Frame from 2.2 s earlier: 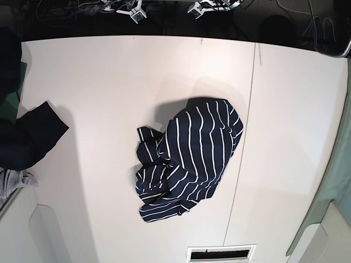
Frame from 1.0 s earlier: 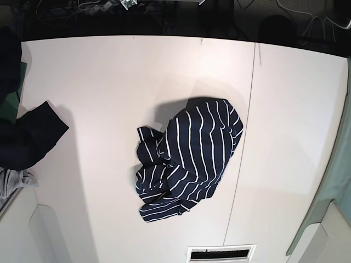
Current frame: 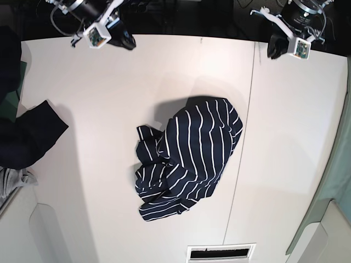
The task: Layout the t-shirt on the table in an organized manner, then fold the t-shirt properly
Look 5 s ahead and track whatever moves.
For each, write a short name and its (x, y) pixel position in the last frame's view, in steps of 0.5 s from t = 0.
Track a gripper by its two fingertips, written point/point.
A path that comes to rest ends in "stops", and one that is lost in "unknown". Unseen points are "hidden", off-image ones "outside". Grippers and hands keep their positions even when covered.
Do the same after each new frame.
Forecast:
navy white-striped t-shirt: (188, 158) (187, 160) (186, 164) (191, 173) (206, 174) (209, 158) (185, 169) (170, 175) (170, 168) (173, 168) (179, 173)
robot's left gripper: (267, 63)/(262, 61) (246, 115)/(226, 103) (219, 138)/(199, 129) (235, 163)/(233, 163) (283, 211)/(282, 211) (264, 185)/(258, 184) (250, 242)/(249, 241) (231, 236)/(222, 233) (240, 202)/(228, 199) (244, 164)/(229, 160) (234, 162)/(234, 162)
robot's right gripper: (137, 54)/(136, 55) (154, 132)/(135, 138) (165, 145)/(148, 150) (166, 168)/(165, 169) (106, 228)/(105, 229) (96, 173)/(96, 173) (54, 196)/(52, 196) (55, 221)/(50, 220) (85, 163)/(72, 156) (120, 137)/(106, 131) (152, 138)/(151, 138)

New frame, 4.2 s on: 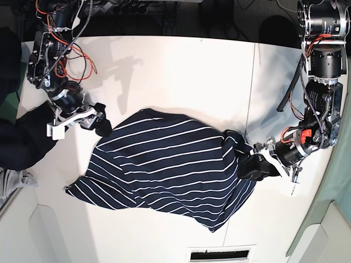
navy white-striped t-shirt: (170, 165) (176, 170) (181, 175) (175, 169) (161, 158) (157, 155) (169, 165) (179, 169) (181, 163) (181, 160) (180, 160)
robot's left gripper: (246, 180)/(235, 177) (247, 165)/(232, 161) (249, 180)/(248, 180) (288, 221)/(288, 220) (211, 153)/(198, 143) (216, 142)/(202, 136) (220, 162)/(220, 161) (307, 230)/(307, 230) (281, 209)/(278, 207) (260, 166)/(247, 161) (267, 135)/(255, 131)
robot's right gripper: (103, 139)/(90, 133) (150, 138)/(134, 134) (154, 154)/(154, 154) (101, 212)/(100, 212) (101, 174)/(78, 171) (116, 116)/(96, 112) (116, 143)/(115, 143) (69, 209)/(68, 210) (63, 197)/(61, 196) (111, 160)/(94, 155) (150, 140)/(131, 137)

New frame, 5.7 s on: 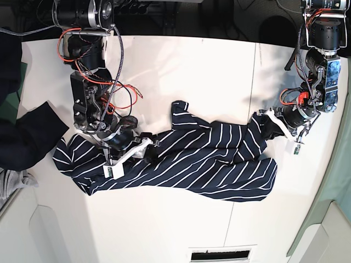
navy white-striped t-shirt: (178, 160) (187, 175) (186, 170) (171, 136) (162, 116) (162, 116) (162, 115) (163, 112) (164, 110) stops
robot's left gripper: (261, 140)/(258, 139) (289, 195)/(288, 194) (311, 200)/(311, 199) (261, 104)/(257, 99) (266, 126)/(260, 121) (279, 141)/(263, 135) (262, 138)/(260, 137) (305, 204)/(304, 204) (320, 245)/(319, 245) (302, 167)/(292, 158) (307, 156)/(292, 152)
robot's right gripper: (156, 163)/(146, 162) (142, 222)/(141, 222) (108, 183)/(107, 184) (84, 107)/(81, 108) (100, 122)/(88, 123) (181, 129)/(168, 133) (188, 125)/(177, 129) (172, 97)/(171, 97) (165, 86)/(164, 86) (168, 104)/(155, 110) (158, 165)/(144, 169)

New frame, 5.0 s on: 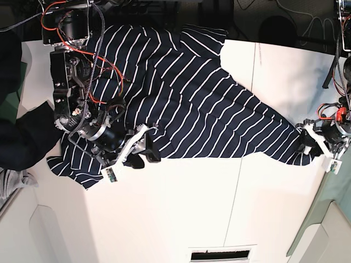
navy white-striped t-shirt: (165, 107) (166, 107) (166, 107) (167, 107) (170, 105) (176, 101) (178, 101) (177, 101) (179, 101) (181, 102) (185, 99)
robot's left gripper: (307, 156)/(292, 152) (297, 126)/(285, 127) (291, 134)/(278, 137) (287, 144)/(286, 144) (320, 165)/(319, 165) (314, 112)/(314, 112) (263, 76)/(262, 76) (241, 84)/(240, 83) (237, 75)/(237, 75) (239, 80)/(238, 80) (227, 115)/(226, 115)
robot's right gripper: (158, 165)/(144, 169) (207, 136)/(194, 144) (219, 132)/(205, 141) (211, 131)/(197, 140) (163, 148)/(148, 154) (152, 184)/(139, 187) (200, 145)/(191, 151) (206, 156)/(206, 157) (218, 159)/(202, 168) (219, 152)/(218, 153) (205, 129)/(204, 131)

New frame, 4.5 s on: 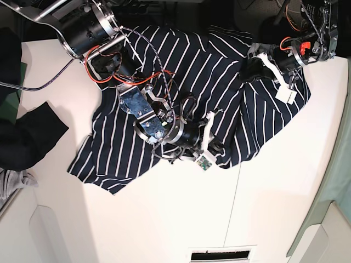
navy white-striped t-shirt: (181, 102) (185, 99) (188, 98) (190, 98) (191, 99) (191, 99) (194, 114) (197, 123) stops
robot's left gripper: (239, 80)/(238, 80) (227, 115)/(226, 115) (229, 124)/(229, 124) (231, 120)/(230, 120) (229, 117)/(229, 117) (229, 118)/(228, 118) (257, 123)/(256, 123) (275, 125)/(274, 125) (281, 166)/(273, 165) (256, 209)/(244, 206) (232, 179)/(220, 173)
robot's right gripper: (219, 152)/(218, 153) (205, 129)/(204, 131) (175, 82)/(164, 96) (206, 177)/(184, 190) (217, 141)/(202, 153) (216, 144)/(215, 144) (220, 217)/(220, 217) (210, 234)/(186, 245) (159, 181)/(138, 181) (154, 153)/(133, 153) (152, 148)/(131, 146)

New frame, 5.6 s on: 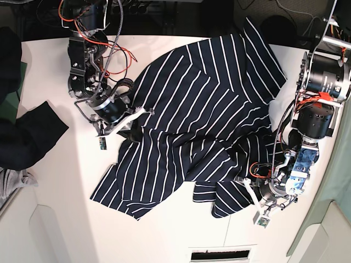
navy white-striped t-shirt: (199, 125) (197, 125) (193, 125) (192, 125) (193, 125) (192, 126) (188, 127) (189, 127) (191, 124) (193, 119) (193, 117)
robot's left gripper: (247, 201)/(246, 201) (253, 226)/(253, 226) (271, 218)/(261, 215) (285, 181)/(276, 178) (294, 170)/(294, 170) (318, 168)/(317, 168) (306, 191)/(299, 189) (250, 209)/(240, 204) (222, 198)/(212, 193) (222, 197)/(212, 193) (218, 163)/(209, 158)
robot's right gripper: (141, 145)/(141, 145) (118, 124)/(117, 124) (113, 136)/(96, 137) (109, 170)/(93, 167) (119, 161)/(119, 161) (90, 157)/(89, 157) (96, 166)/(84, 162) (119, 175)/(106, 172) (172, 119)/(158, 120) (194, 86)/(179, 90) (120, 167)/(103, 166)

